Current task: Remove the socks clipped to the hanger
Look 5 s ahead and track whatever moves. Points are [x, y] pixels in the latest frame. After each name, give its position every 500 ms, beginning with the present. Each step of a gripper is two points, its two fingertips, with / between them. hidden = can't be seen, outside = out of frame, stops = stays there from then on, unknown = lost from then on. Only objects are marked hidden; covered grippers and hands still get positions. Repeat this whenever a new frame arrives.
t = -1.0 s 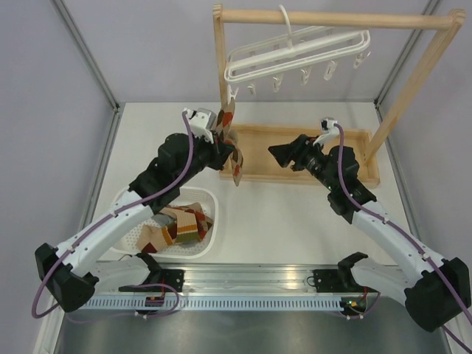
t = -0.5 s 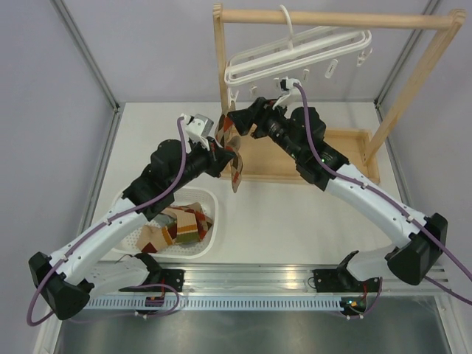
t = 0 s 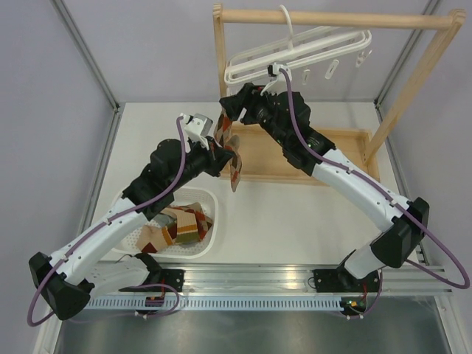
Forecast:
orange argyle sock: [229, 148] [228, 147] [226, 147] [225, 147] [220, 151] [191, 140] [176, 167] [174, 190] [184, 205] [192, 212] [197, 207]
robot's left gripper: [233, 152]/[233, 152] [232, 151]/[232, 151] [230, 150]/[230, 150] [229, 149]/[229, 149] [223, 146]/[223, 146] [192, 132]/[192, 132] [170, 154]/[170, 154] [173, 182]/[173, 182] [182, 199]/[182, 199] [180, 204]/[186, 203] [164, 207]/[182, 200]
robot's right gripper: [222, 100]/[239, 99] [218, 92]/[236, 91] [224, 89]/[234, 89] [227, 89]/[230, 89] [229, 86]/[232, 86] [238, 107]/[262, 107] [291, 144]/[314, 148] [298, 158]/[318, 163] [295, 158]/[315, 163] [295, 160]/[314, 166] [295, 162]/[314, 167]

